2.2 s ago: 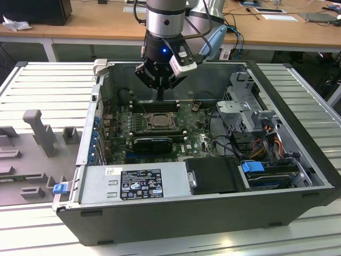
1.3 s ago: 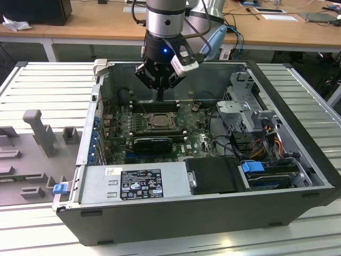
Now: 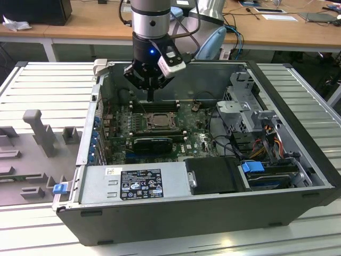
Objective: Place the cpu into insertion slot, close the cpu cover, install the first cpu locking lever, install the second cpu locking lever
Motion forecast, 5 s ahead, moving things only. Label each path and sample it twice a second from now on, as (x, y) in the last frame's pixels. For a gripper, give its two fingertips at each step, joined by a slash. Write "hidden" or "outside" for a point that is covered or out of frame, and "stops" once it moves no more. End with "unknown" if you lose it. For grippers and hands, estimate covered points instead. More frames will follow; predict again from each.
gripper: (149, 101)/(149, 101) (144, 101)/(144, 101) (142, 102)/(141, 102) (141, 103)/(141, 103) (141, 104)/(141, 105) (141, 105)/(140, 105) (135, 105)/(135, 105) (134, 106)/(133, 106) (133, 103)/(133, 103) (133, 102)/(133, 102) (140, 101)/(140, 101)

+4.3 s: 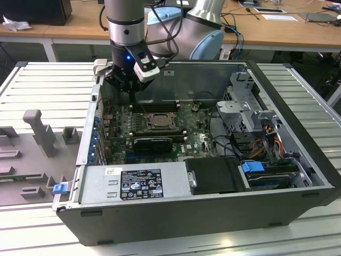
metal cpu locking lever: (143, 108) (147, 108) (151, 109) (155, 109) (157, 109) (157, 109) (157, 109) (158, 110) stops
gripper: (133, 102)/(133, 102) (137, 101)/(137, 101) (147, 100)/(147, 100) (154, 101)/(154, 101) (157, 104)/(157, 104) (159, 105)/(159, 105) (160, 106)/(160, 106) (162, 106)/(162, 106) (163, 108)/(163, 108) (164, 109)/(164, 109) (165, 110)/(165, 110)

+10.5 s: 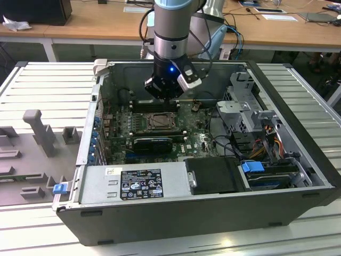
gripper: (166, 108)/(166, 108) (167, 103)/(166, 103) (167, 106)/(167, 106) (168, 116)/(168, 116) (168, 120)/(168, 120) (164, 124)/(163, 124) (157, 124)/(156, 124) (155, 125)/(154, 125) (153, 129)/(153, 129) (152, 131)/(152, 131) (150, 129)/(150, 129)

